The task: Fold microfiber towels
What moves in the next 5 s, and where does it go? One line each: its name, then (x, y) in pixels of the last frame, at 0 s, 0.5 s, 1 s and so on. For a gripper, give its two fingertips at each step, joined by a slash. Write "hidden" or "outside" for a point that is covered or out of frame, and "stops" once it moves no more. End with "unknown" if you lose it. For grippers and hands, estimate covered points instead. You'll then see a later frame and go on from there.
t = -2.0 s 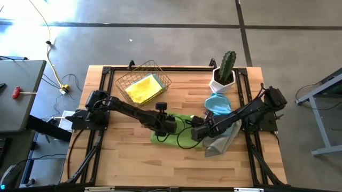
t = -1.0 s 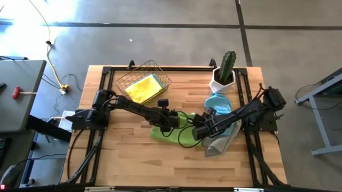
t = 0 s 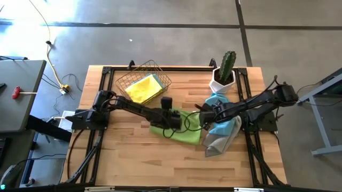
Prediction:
robot's left gripper: (169, 105)/(168, 110) (163, 119)/(163, 124) (162, 120)/(162, 124) (161, 123)/(162, 125) (161, 125)/(162, 126) (161, 125)/(161, 125) (162, 122)/(162, 124) (176, 133)/(175, 137) (184, 143)/(183, 148) (178, 147)/(178, 152) (184, 143)/(184, 150)
robot's right gripper: (204, 116)/(207, 112) (201, 117)/(204, 115) (199, 116)/(202, 114) (197, 117)/(201, 115) (198, 116)/(199, 116) (199, 119)/(199, 118) (203, 118)/(205, 113) (198, 129)/(198, 123) (195, 135)/(195, 129) (188, 142)/(188, 136) (197, 140)/(197, 134)

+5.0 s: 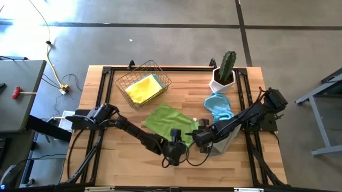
green microfiber towel: (172, 124) (171, 125) (169, 125) (168, 125) (168, 125) (167, 126) stops
robot's left gripper: (184, 143)/(184, 150) (184, 146)/(183, 153) (180, 147)/(180, 148) (181, 142)/(181, 142) (175, 142)/(175, 142) (175, 143)/(175, 143) (174, 146)/(174, 146) (170, 146)/(170, 146) (168, 144)/(169, 144) (166, 150)/(166, 150) (167, 150)/(167, 150)
robot's right gripper: (197, 140)/(197, 134) (198, 140)/(198, 134) (194, 145)/(193, 139) (184, 148)/(183, 141) (186, 145)/(186, 138) (186, 143)/(186, 136) (185, 145)/(186, 138) (185, 148)/(186, 143) (186, 150)/(186, 145) (186, 149)/(186, 148) (187, 148)/(187, 148)

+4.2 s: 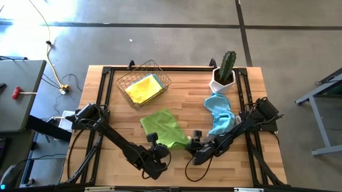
green microfiber towel: (165, 130) (166, 128) (167, 127) (169, 128) (172, 131) (174, 132) (174, 131) (173, 128) (172, 124) stops
robot's left gripper: (167, 146)/(167, 146) (165, 154)/(165, 154) (166, 138)/(166, 138) (163, 98)/(163, 98) (166, 111)/(166, 111) (172, 154)/(172, 154) (166, 138)/(166, 138) (162, 121)/(162, 121) (161, 115)/(161, 115) stops
robot's right gripper: (186, 149)/(186, 145) (186, 154)/(186, 154) (189, 137)/(189, 137) (189, 104)/(189, 104) (192, 117)/(192, 117) (190, 154)/(190, 154) (187, 139)/(187, 139) (185, 124)/(185, 124) (184, 117)/(184, 117) (185, 115)/(185, 110) (178, 125)/(179, 120)

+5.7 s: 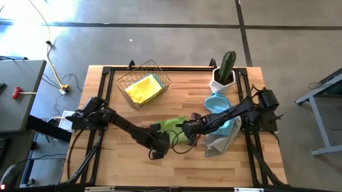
green microfiber towel: (172, 131) (172, 133) (173, 134) (175, 135) (177, 135) (179, 136) (181, 140) (181, 140) (182, 136) (182, 135) (179, 128)
robot's left gripper: (161, 139)/(162, 143) (163, 134)/(163, 137) (161, 136)/(161, 138) (163, 138)/(163, 139) (166, 138)/(166, 139) (170, 139)/(170, 139) (171, 141)/(170, 144) (178, 128)/(178, 136) (176, 129)/(176, 136) (177, 130)/(178, 138) (179, 130)/(179, 132)
robot's right gripper: (186, 134)/(187, 128) (197, 125)/(199, 119) (191, 131)/(194, 127) (186, 131)/(190, 128) (183, 133)/(187, 130) (185, 133)/(186, 132) (187, 135)/(187, 134) (187, 131)/(187, 131) (186, 126)/(186, 126) stops

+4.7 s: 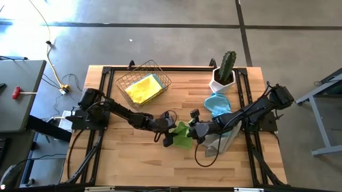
green microfiber towel: (182, 135) (177, 124) (171, 113) (160, 95) (152, 89) (148, 88) (145, 89) stops
robot's left gripper: (178, 128)/(179, 134) (179, 132)/(179, 133) (171, 113)/(171, 113) (157, 91)/(157, 91) (149, 80)/(149, 80) (143, 83)/(143, 83) (142, 80)/(142, 81) (143, 73)/(144, 78) (139, 77)/(141, 81) (142, 79)/(143, 83) (161, 102)/(162, 107)
robot's right gripper: (185, 126)/(185, 126) (187, 128)/(186, 126) (195, 129)/(196, 122) (198, 127)/(199, 120) (198, 127)/(199, 120) (198, 127)/(199, 120) (198, 127)/(199, 120) (198, 127)/(200, 120) (206, 129)/(209, 123) (211, 126)/(214, 120) (216, 129)/(221, 124)

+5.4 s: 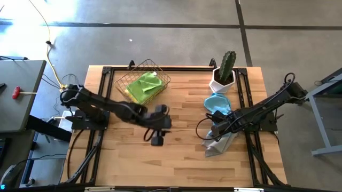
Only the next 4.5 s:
light blue microfiber towel: (220, 114) (220, 114) (220, 114) (220, 114) (220, 114) (220, 114) (220, 114) (220, 114) (220, 114) (212, 114)
robot's left gripper: (171, 125)/(171, 131) (174, 139)/(174, 144) (171, 143)/(171, 149) stops
robot's right gripper: (215, 130)/(219, 125) (214, 130)/(219, 125) (207, 124)/(211, 119) (196, 129)/(199, 124) (200, 139)/(202, 133) (211, 138)/(214, 133) (214, 133)/(218, 127) (218, 128)/(220, 121) (222, 131)/(223, 130) (209, 129)/(209, 129)

